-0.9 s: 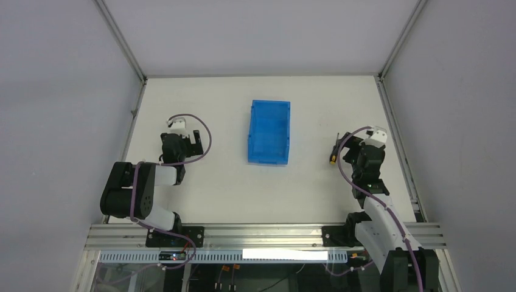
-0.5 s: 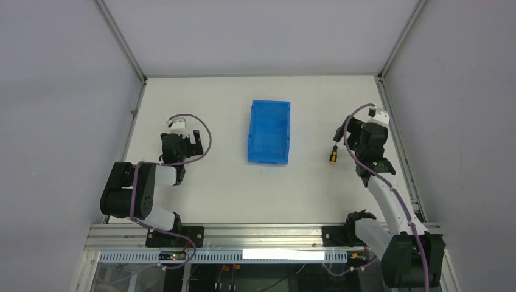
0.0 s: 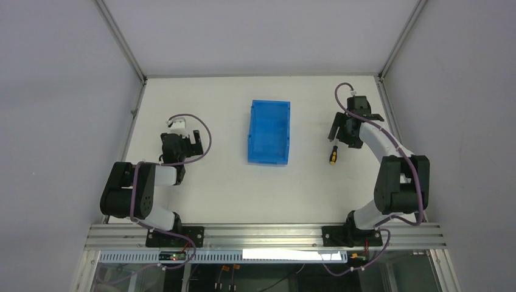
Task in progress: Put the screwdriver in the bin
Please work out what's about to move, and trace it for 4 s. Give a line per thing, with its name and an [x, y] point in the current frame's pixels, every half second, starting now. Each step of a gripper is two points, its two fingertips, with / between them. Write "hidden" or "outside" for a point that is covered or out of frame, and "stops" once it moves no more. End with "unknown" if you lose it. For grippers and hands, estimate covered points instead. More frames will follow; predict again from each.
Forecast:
black and yellow screwdriver: [335, 150] [335, 150] [333, 136] [317, 107] [272, 115] [270, 138] stops
right gripper: [330, 139]/[345, 143] [332, 147]/[338, 148] [330, 134]/[336, 136] [314, 111]/[321, 112] [270, 117]/[276, 117] [267, 136]/[273, 136] [264, 136]/[280, 137] [280, 117]/[299, 119] [317, 145]/[332, 149]

